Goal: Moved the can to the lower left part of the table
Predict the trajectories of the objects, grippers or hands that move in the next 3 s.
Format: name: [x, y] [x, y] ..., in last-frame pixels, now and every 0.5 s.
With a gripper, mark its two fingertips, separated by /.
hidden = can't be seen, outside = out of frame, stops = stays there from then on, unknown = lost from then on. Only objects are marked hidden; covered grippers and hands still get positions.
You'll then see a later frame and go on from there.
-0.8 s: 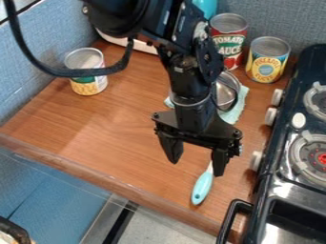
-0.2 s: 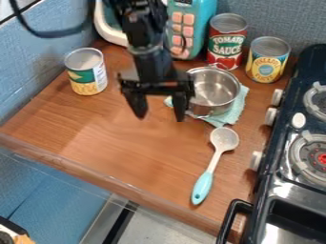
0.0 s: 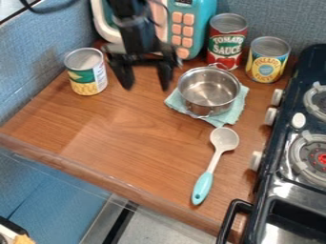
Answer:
green and yellow can: [86, 71] [86, 71] [86, 71] [86, 71] [87, 81] [88, 104] [87, 118]
black robot gripper: [128, 89]/[165, 90] [110, 48]/[143, 50] [87, 37]/[116, 40] [85, 51]/[115, 53] [86, 68]/[117, 70] [94, 88]/[125, 89] [104, 86]/[136, 87]

